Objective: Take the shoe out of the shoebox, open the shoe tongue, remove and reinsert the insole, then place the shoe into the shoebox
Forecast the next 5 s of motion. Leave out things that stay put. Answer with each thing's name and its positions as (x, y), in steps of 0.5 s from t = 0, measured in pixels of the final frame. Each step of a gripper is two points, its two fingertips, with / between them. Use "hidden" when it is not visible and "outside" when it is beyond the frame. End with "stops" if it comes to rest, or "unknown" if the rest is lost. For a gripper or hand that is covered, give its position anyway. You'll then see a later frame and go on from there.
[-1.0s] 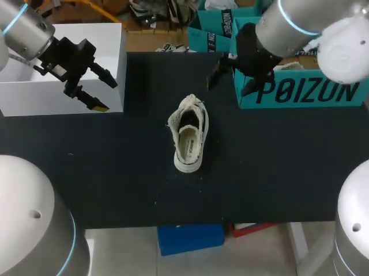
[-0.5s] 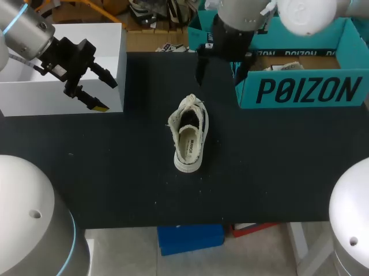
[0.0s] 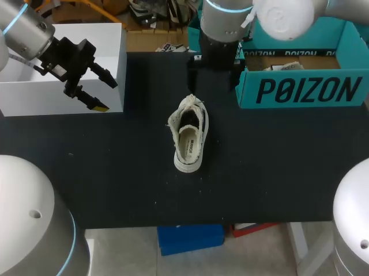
black and white canvas sneaker: (189, 134) (189, 134) (189, 134) (189, 134) (190, 131) (193, 124) (197, 116) (229, 77) (236, 64) (249, 59) (290, 43)
robot's right gripper: (195, 92)/(226, 91) (197, 108)/(216, 107) (192, 121)/(211, 120) (197, 130)/(210, 130) (198, 138)/(211, 138) (199, 138)/(200, 138) (209, 118)/(210, 118) (240, 76)/(241, 75) (245, 59)/(245, 59) (256, 50)/(256, 49) (293, 35)/(293, 34)

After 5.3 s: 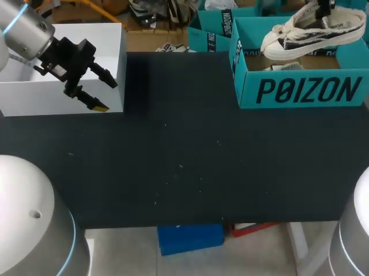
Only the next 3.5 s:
black and white canvas sneaker: (314, 33) (309, 34) (303, 35) (298, 36) (295, 44) (292, 51) (290, 57) (289, 59)
robot's right gripper: (317, 22)/(317, 21) (317, 17)/(317, 17) (304, 20)/(304, 19) (301, 28)/(301, 28) (295, 39)/(295, 39) (291, 47)/(291, 47) (291, 52)/(291, 46) (294, 45)/(294, 40)

